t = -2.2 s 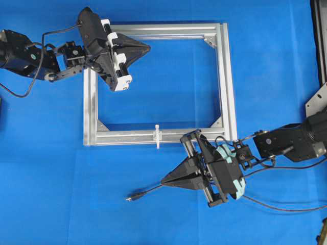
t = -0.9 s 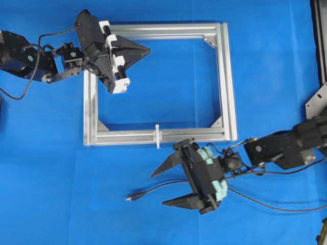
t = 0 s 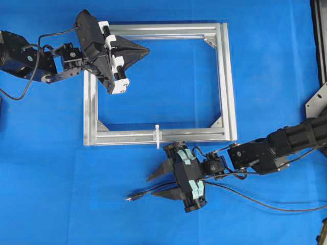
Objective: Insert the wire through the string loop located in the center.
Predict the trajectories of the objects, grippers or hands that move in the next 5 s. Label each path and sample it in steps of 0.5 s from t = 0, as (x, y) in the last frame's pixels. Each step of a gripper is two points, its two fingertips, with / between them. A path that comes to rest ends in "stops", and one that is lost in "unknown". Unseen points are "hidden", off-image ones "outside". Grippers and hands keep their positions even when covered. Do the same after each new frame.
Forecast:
black wire with plug: (226, 193) (226, 192) (226, 191) (226, 190) (226, 190) (226, 190) (229, 189) (238, 183) (251, 175) (250, 165) (248, 154)
robot's right gripper: (151, 195)/(148, 184) (150, 190)/(150, 189) (152, 189)/(151, 187) (153, 187)/(152, 186) (153, 187)/(152, 186) (153, 187)/(152, 186) (153, 187)/(152, 186) (180, 178)/(180, 177) (199, 171)/(199, 170) (192, 142)/(192, 141) (190, 135)/(190, 134)

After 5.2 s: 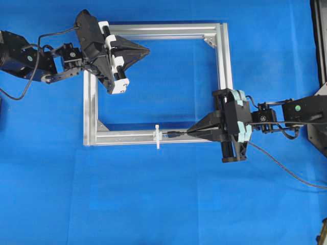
black wire with plug: (247, 150) (247, 150) (247, 150) (246, 150) (237, 154) (233, 156) stops
robot's left gripper: (146, 54)/(147, 56) (146, 54)/(147, 56) (146, 54)/(147, 56) (146, 54)/(147, 56) (147, 54)/(147, 56) (147, 53)/(147, 56) (147, 62)/(148, 64) (143, 101)/(143, 103) (139, 136)/(139, 139) (139, 138)/(139, 140) (140, 124)/(137, 155)
robot's right gripper: (190, 135)/(190, 134) (190, 135)/(190, 133) (190, 135)/(190, 133) (186, 135)/(186, 134) (169, 137)/(169, 136) (159, 138)/(159, 137) stops

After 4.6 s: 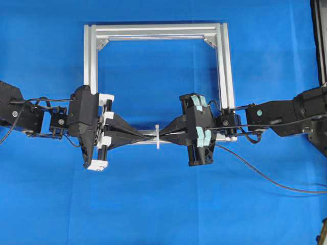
robot's left gripper: (139, 138)/(139, 140) (140, 123)/(137, 157) (142, 124)/(140, 157) (142, 123)/(141, 155) (142, 123)/(141, 155) (142, 123)/(141, 154) (142, 123)/(141, 154) (142, 136)/(142, 141) (142, 136)/(142, 141) (142, 136)/(142, 141) (140, 135)/(140, 140)
robot's right gripper: (158, 138)/(158, 137) (159, 138)/(159, 137) (158, 138)/(158, 137) (158, 138)/(158, 137) (159, 138)/(159, 137) (159, 138)/(159, 137) (159, 138)/(159, 137) (158, 138)/(158, 136) (159, 138)/(159, 136) (160, 148)/(158, 127) (161, 154)/(158, 125)

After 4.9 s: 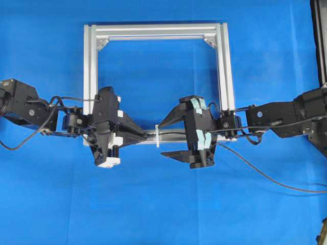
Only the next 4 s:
black wire with plug: (232, 154) (214, 159) (195, 158) (192, 160) (195, 162) stops
robot's left gripper: (142, 136)/(142, 140) (113, 130)/(113, 135) (76, 129)/(76, 134) (69, 129)/(69, 134) (70, 117)/(66, 148) (73, 118)/(70, 148) (77, 117)/(73, 148) stops
robot's right gripper: (160, 154)/(158, 125) (161, 155)/(159, 125) (162, 155)/(159, 125) (162, 155)/(160, 126) (162, 155)/(160, 125) (164, 154)/(162, 123) (168, 150)/(166, 118) stops

